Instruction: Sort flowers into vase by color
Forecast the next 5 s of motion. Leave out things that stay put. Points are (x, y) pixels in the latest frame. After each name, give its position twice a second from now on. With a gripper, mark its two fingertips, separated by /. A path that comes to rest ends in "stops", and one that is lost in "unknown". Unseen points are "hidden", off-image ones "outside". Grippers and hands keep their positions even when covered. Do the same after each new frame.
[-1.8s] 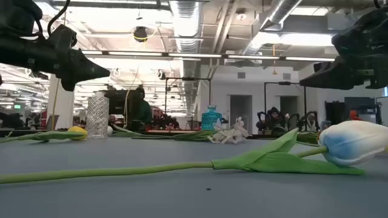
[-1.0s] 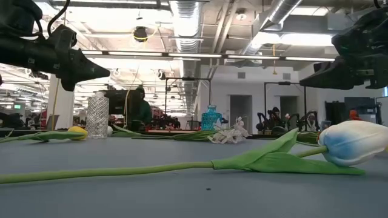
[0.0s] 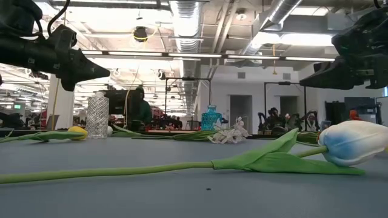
robot's left gripper: (109, 75)/(109, 75) (109, 75)/(109, 75) (109, 75)/(109, 75) (109, 75)/(109, 75) (110, 49)/(110, 49) (115, 21)/(115, 21) outside (126, 37)/(126, 37) (116, 55)/(116, 55) (112, 62)/(115, 52) (112, 62)/(114, 51)
robot's right gripper: (301, 89)/(300, 89) (301, 89)/(300, 89) (301, 89)/(300, 89) (297, 79)/(296, 79) (294, 33)/(293, 35) (281, 3)/(280, 5) (294, 24)/(292, 25) (302, 64)/(300, 64) (337, 102)/(317, 101) (344, 130)/(319, 130) (354, 154)/(334, 153)

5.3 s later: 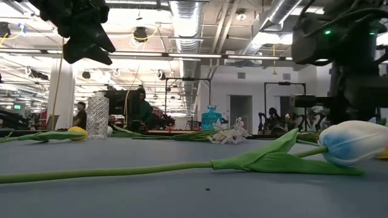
yellow tulip: (355, 147) (316, 105) (240, 36) (203, 16) (209, 28) (213, 39) (217, 54) (218, 60) (222, 68) (229, 71) (229, 70)
robot's left gripper: (111, 62)/(114, 52) (111, 63)/(115, 52) (112, 58)/(114, 47) (118, 48)/(120, 37) (119, 50)/(120, 39) (119, 51)/(122, 41) (119, 52)/(122, 42) (119, 52)/(123, 43) (119, 52)/(122, 42) (119, 51)/(121, 42) (118, 50)/(119, 40)
robot's right gripper: (348, 154)/(347, 154) (304, 114)/(303, 114) (245, 43)/(244, 43) (193, 4)/(193, 4) (205, 31)/(205, 31) (210, 40)/(210, 41) (212, 50)/(212, 50) (215, 59)/(215, 60) (217, 68)/(220, 71) (226, 68)/(232, 76) (258, 53)/(260, 63)

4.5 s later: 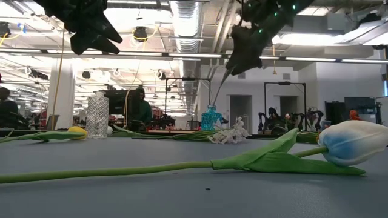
robot's left gripper: (119, 51)/(121, 42) (118, 50)/(119, 40) (116, 49)/(116, 37) (116, 48)/(114, 37) (115, 47)/(112, 35) (115, 46)/(112, 34) (117, 47)/(115, 37) (118, 61)/(122, 50) (115, 79)/(121, 66) (17, 113)/(32, 112) outside/(14, 138)
robot's right gripper: (226, 68)/(232, 76) (258, 53)/(260, 63) (237, 55)/(246, 64) (235, 36)/(243, 47) (229, 22)/(239, 33) outside outside (333, 21)/(319, 33) (350, 72)/(336, 79) (287, 65)/(281, 74) (273, 82)/(268, 92)

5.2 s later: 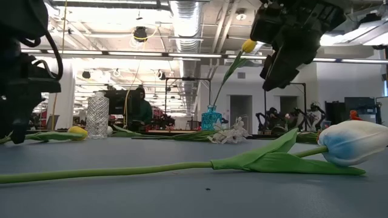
yellow tulip: (47, 136) (56, 136) hidden hidden hidden hidden (195, 2) (196, 2) (197, 3) (207, 3) (211, 4)
robot's left gripper: outside/(16, 143) (10, 149)/(11, 149) (121, 43)/(121, 43) outside outside outside outside outside outside outside outside
robot's right gripper: (270, 80)/(265, 90) (269, 76)/(264, 86) (262, 74)/(258, 84) (258, 65)/(255, 78) (280, 54)/(277, 71) outside/(225, 13) outside outside outside outside outside

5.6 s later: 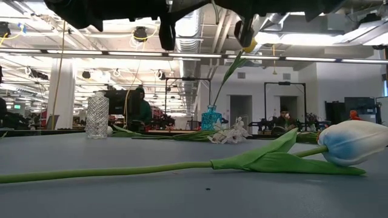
yellow tulip: (213, 4) (213, 6) (213, 7) (212, 9) (211, 10) (208, 13) (205, 25) (201, 39) (197, 53) (199, 59) (194, 74)
robot's left gripper: outside (208, 3)/outside (208, 5)/outside (207, 8)/(208, 3) (208, 5)/(208, 4) (207, 8)/(207, 8) (199, 31)/(199, 31) (196, 53)/(196, 53) (202, 65)/(202, 65) (203, 71)/(203, 71) (201, 84)/(202, 84)
robot's right gripper: outside (210, 5)/(210, 6) (210, 7)/(210, 7) (210, 11)/(210, 11) (209, 11)/(209, 14) (214, 7)/(213, 17) (232, 7)/(232, 16) (235, 6)/(234, 16) outside/(237, 11) stops

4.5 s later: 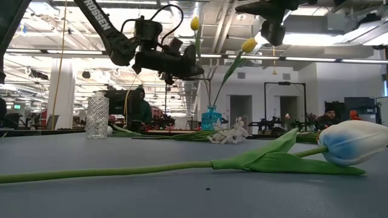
yellow tulip: (199, 59) (194, 74) (196, 73) (194, 71) stops
red flower sprig with green leaves: (3, 137) (3, 137) (3, 137) (3, 137) (3, 137) (3, 137) (3, 137) (3, 137) (3, 143) hidden (25, 46)
robot's left gripper: (203, 71)/(203, 71) (201, 84)/(202, 84) (198, 95)/(204, 92) (179, 84)/(179, 78) (157, 25)/(153, 10) (87, 2)/outside outside outside outside outside (55, 33)/(55, 33)
robot's right gripper: (238, 1)/(237, 11) (238, 1)/(238, 11) (240, 1)/(240, 11) (244, 2)/(243, 13) (245, 3)/(243, 13) (237, 17)/(237, 26) (233, 24)/(233, 32) (238, 31)/(238, 38) (238, 31)/(237, 38) (238, 31)/(237, 38) (231, 19)/(231, 27)

